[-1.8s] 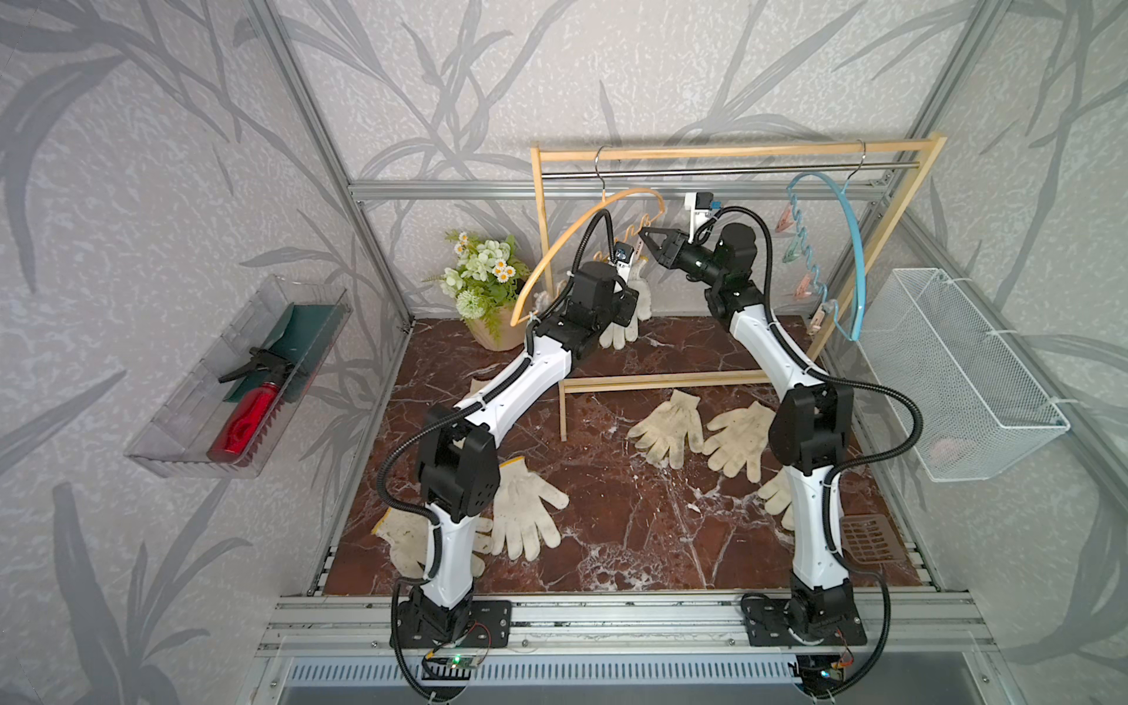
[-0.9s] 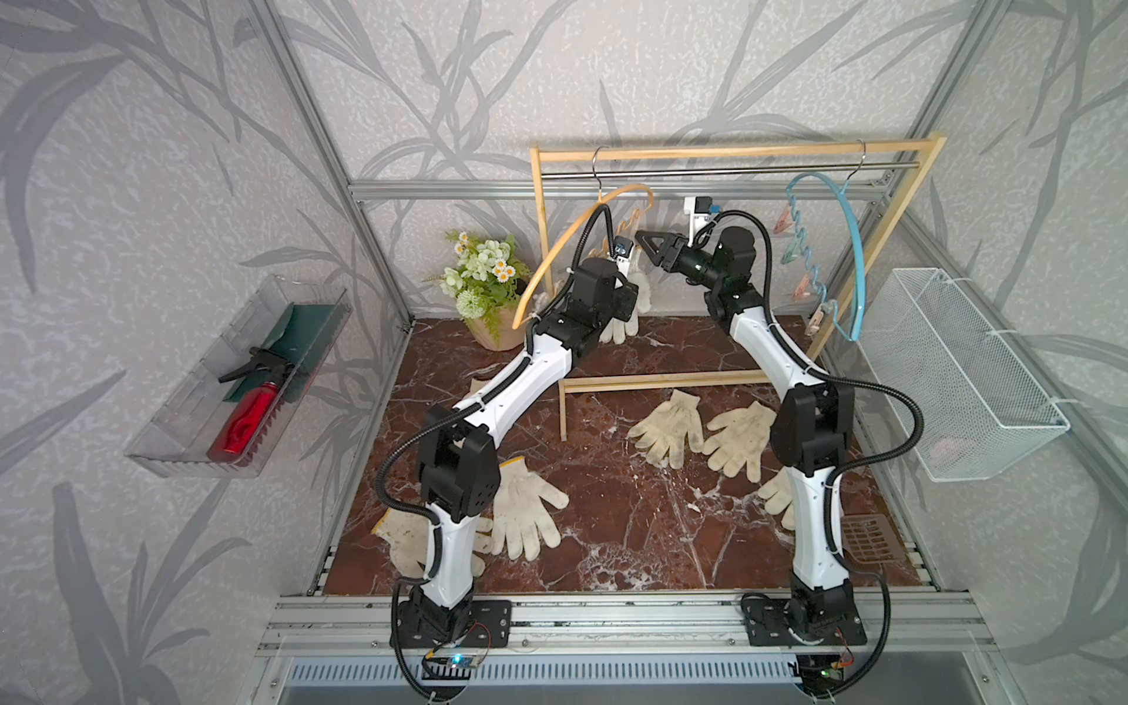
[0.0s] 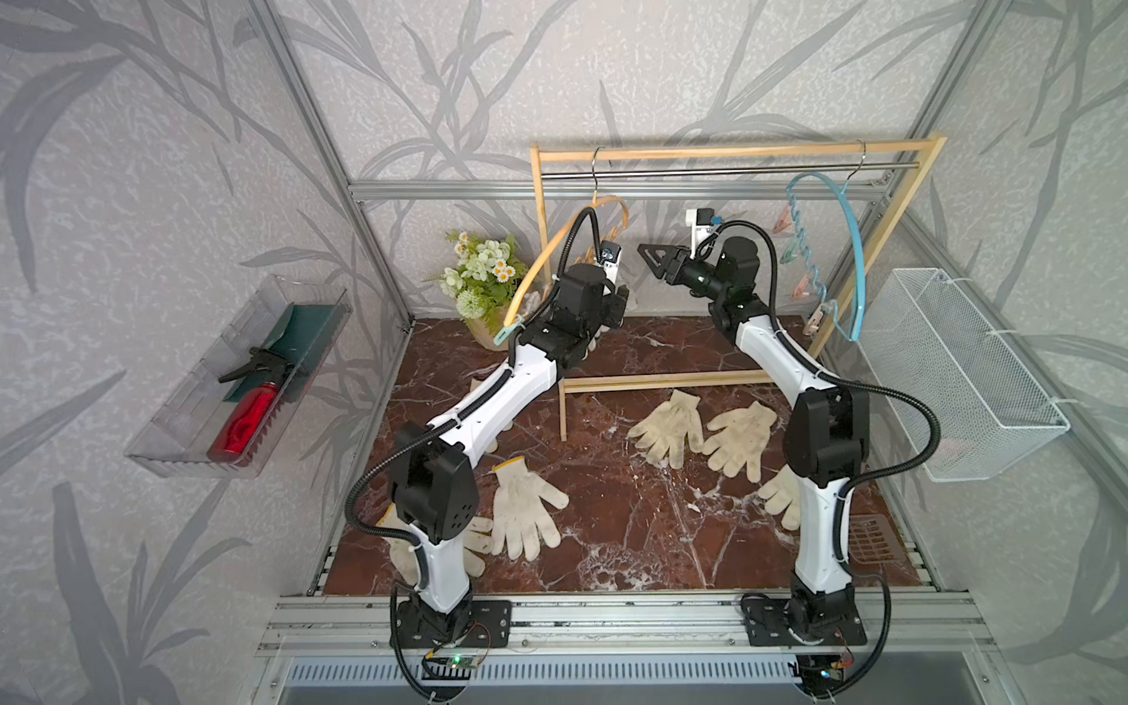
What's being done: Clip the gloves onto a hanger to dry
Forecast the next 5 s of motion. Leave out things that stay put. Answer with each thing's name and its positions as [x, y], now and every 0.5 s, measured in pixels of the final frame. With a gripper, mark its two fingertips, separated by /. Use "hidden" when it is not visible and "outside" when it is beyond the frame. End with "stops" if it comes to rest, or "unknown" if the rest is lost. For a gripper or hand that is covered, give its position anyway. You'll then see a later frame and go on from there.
orange clip hanger: [567, 257] [566, 256] [564, 254] [562, 252] [562, 252] [561, 250] [564, 254] [561, 261] [529, 278] [539, 277] [549, 276]
white glove with yellow cuff: [603, 301] [605, 300] [607, 298] [610, 296] [608, 296] [603, 301] [610, 307] [613, 331] [578, 361] [574, 353] [570, 345]
robot's left gripper: [600, 278]/[623, 286] [587, 285]/[605, 291] [567, 286]/[582, 290] [562, 284]/[579, 289] [561, 285]/[579, 290] [557, 284]/[575, 290] [582, 290]/[604, 297] [595, 312]/[620, 320] [562, 337]/[588, 345] [571, 347]/[598, 358] [601, 338]/[633, 354]
robot's right gripper: [640, 247]/[649, 248] [635, 265]/[642, 266] [615, 281]/[622, 281] [615, 280]/[626, 279] [613, 288]/[629, 285] [619, 283]/[638, 280] [628, 288]/[647, 283] [638, 291]/[657, 284] [609, 305]/[628, 294] [600, 307]/[618, 296] [611, 308]/[631, 297]

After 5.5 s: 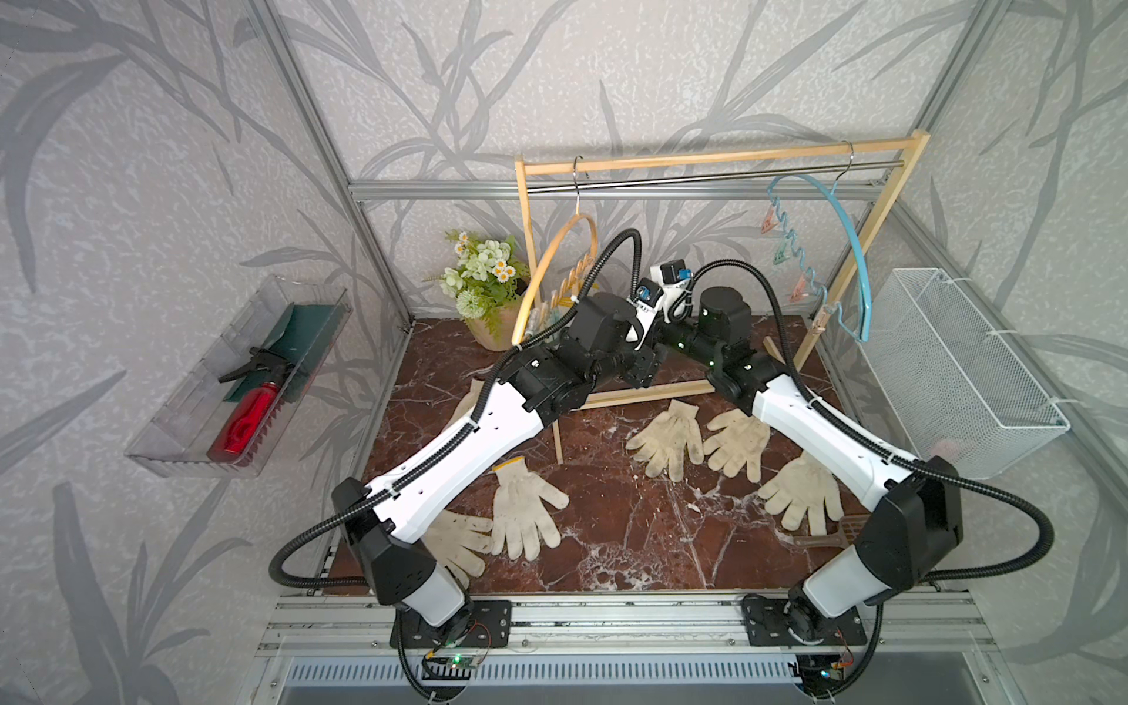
robot's left gripper: [633, 328]/[666, 349] [646, 332]/[677, 354] [627, 338]/[657, 358] [624, 362]/[655, 385] [594, 374]/[626, 398] [537, 360]/[574, 378] [518, 320]/[561, 334] [513, 319]/[556, 333] [504, 321]/[549, 334] [516, 321]/[560, 336] [518, 322]/[561, 337]
robot's right gripper: [617, 311]/[638, 301] [635, 318]/[657, 310] [637, 320]/[659, 312] [635, 319]/[656, 310] [631, 309]/[652, 300] [598, 303]/[615, 290] [575, 314]/[590, 300] [570, 321]/[586, 306] [576, 327]/[589, 313] [568, 320]/[581, 306] [561, 320]/[572, 309]

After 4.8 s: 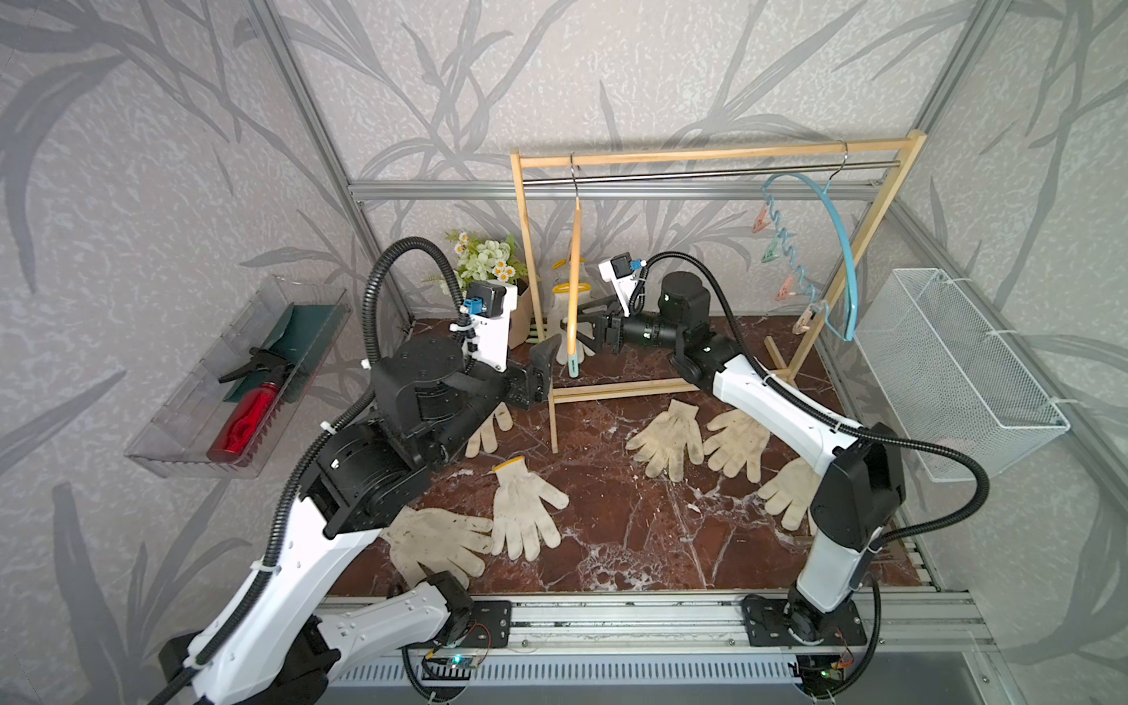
orange clip hanger: [575, 282] [571, 282] [573, 282] [570, 282] [568, 282] [566, 280] [564, 276] [560, 273] stops
robot's left gripper: [518, 322]/[561, 337] [518, 322]/[561, 337] [518, 322]/[561, 337] [507, 333]/[551, 345] [501, 345]/[544, 355] [515, 313]/[564, 328] [523, 321]/[559, 331] [513, 321]/[538, 327] stops
robot's right gripper: [562, 323]/[574, 311] [559, 316]/[568, 306] [559, 316]/[566, 308] [561, 312]/[564, 308] [560, 313]/[566, 307] [559, 311]/[566, 305] [559, 313]/[567, 305] [554, 311]/[564, 301] [545, 315]/[554, 306] [539, 312]/[545, 303] [537, 315]/[543, 306]

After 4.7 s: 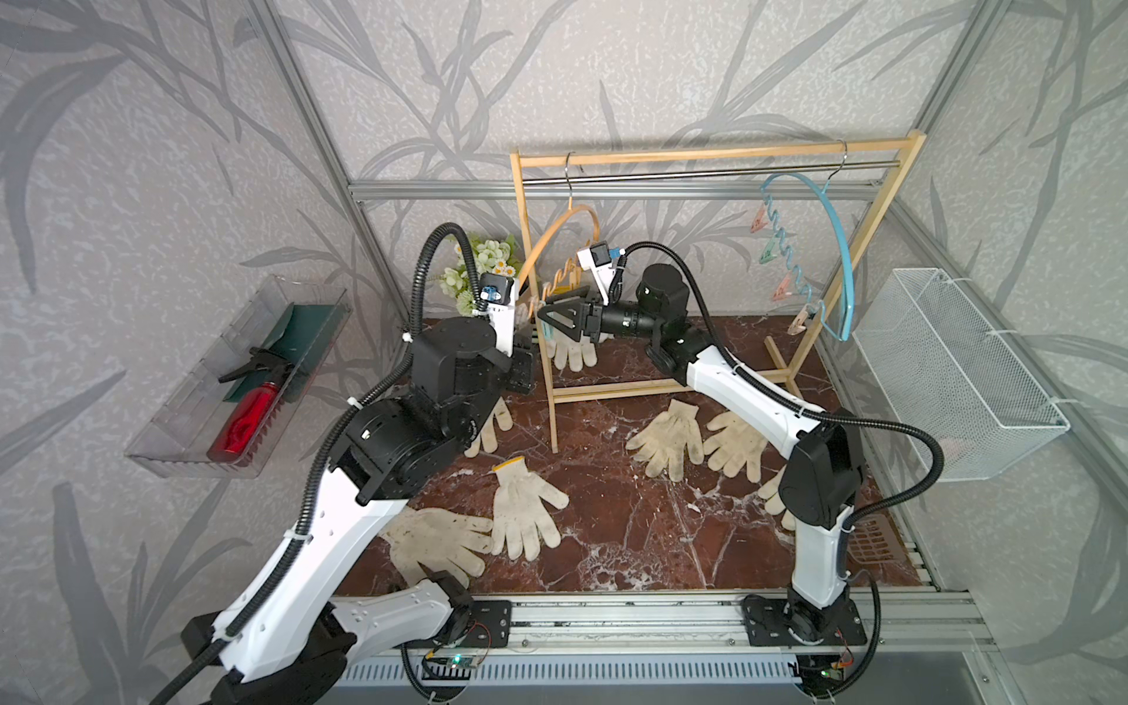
white glove with yellow cuff: [525, 509] [525, 509] [525, 509] [525, 509] [525, 509] [525, 509] [525, 509] [525, 507] [526, 478] [538, 423] [558, 398]
robot's left gripper: [511, 323]/[532, 328] [512, 323]/[532, 328] [511, 324]/[532, 328] [504, 326]/[526, 331] [441, 369]/[469, 368] [443, 438]/[463, 431] [501, 488]/[514, 482] [513, 493]/[528, 487] [522, 460]/[522, 460] [527, 412]/[527, 412] [553, 381]/[553, 381]

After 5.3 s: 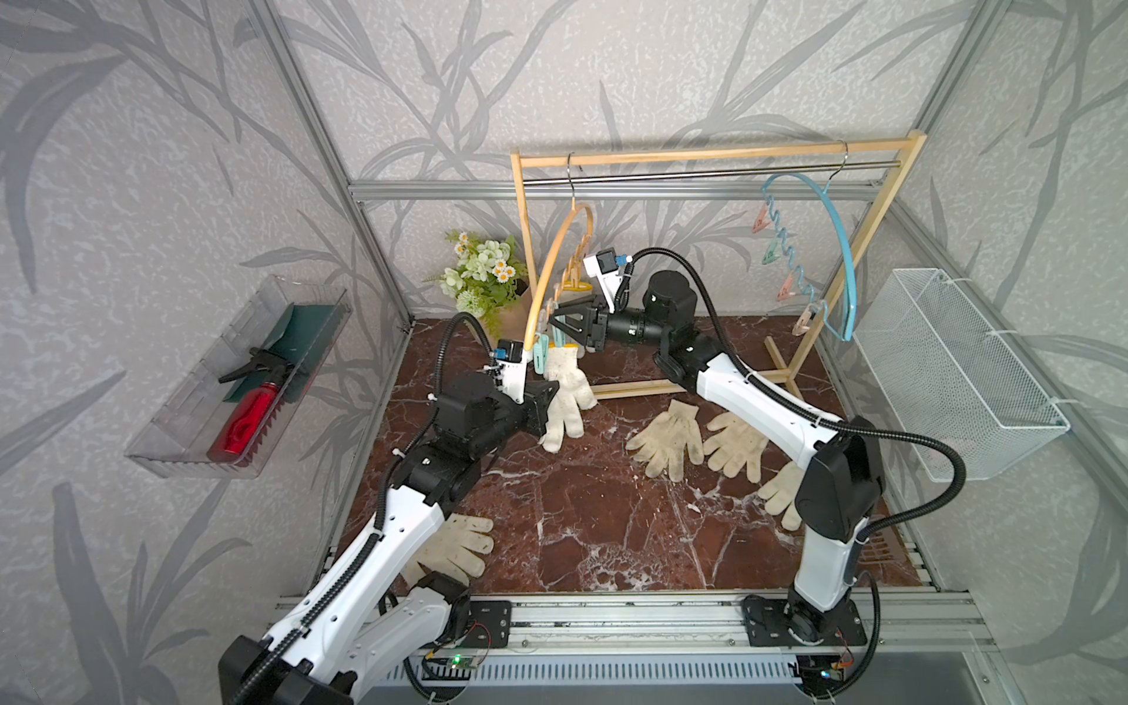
white glove with yellow cuff: [573, 326] [574, 326] [575, 326] [576, 324] [592, 330] [594, 328] [590, 328] [593, 328] [593, 326] [594, 323] [598, 317]
white glove with yellow cuff: [566, 397] [568, 398] [569, 398] [571, 395] [573, 391] [573, 393] [573, 384] [571, 376] [568, 375] [565, 371] [567, 359]
robot's left gripper: [558, 384]/[558, 384] [559, 385]/[559, 385] [560, 386]/[560, 386] [561, 382]/[561, 382] [565, 380]/[565, 380] [564, 381]/[564, 381] [564, 373]/[564, 373] [562, 358]/[562, 358] [549, 367]/[561, 372] [527, 388]/[550, 395] [500, 338]/[530, 345]

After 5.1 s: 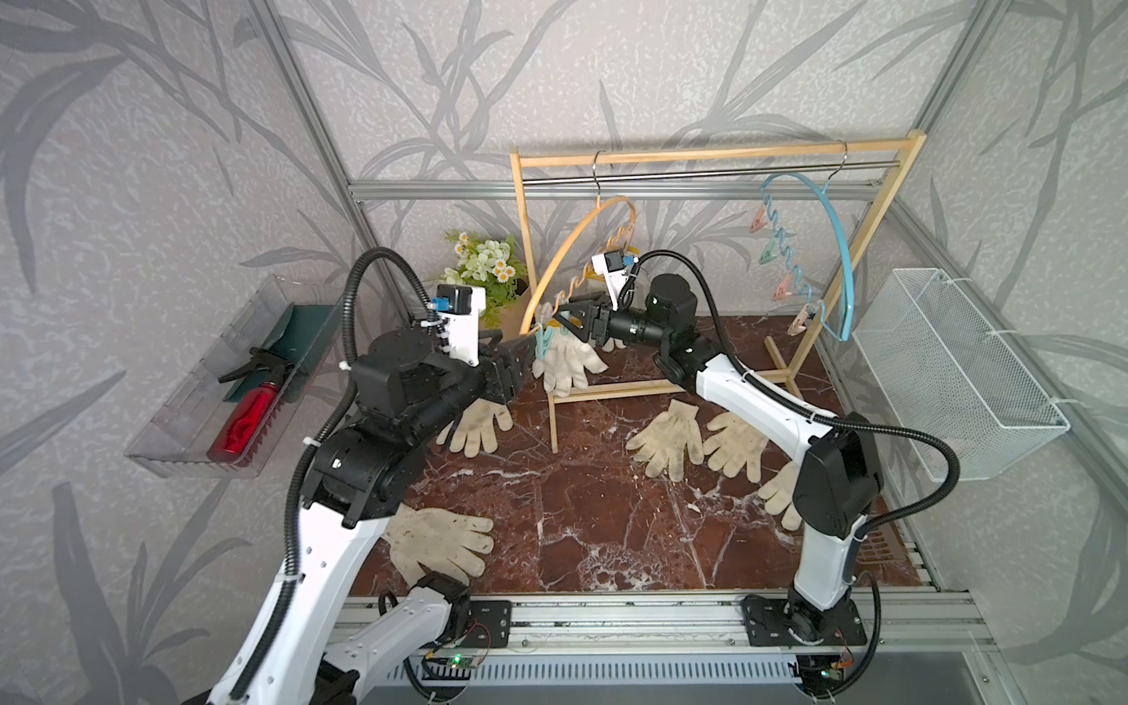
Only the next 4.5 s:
robot's left gripper: [505, 332]/[534, 339] [528, 323]/[536, 325] stops
robot's right gripper: [552, 310]/[560, 303] [566, 319]/[578, 310] [555, 337]/[566, 325] [527, 345]/[538, 333] stops

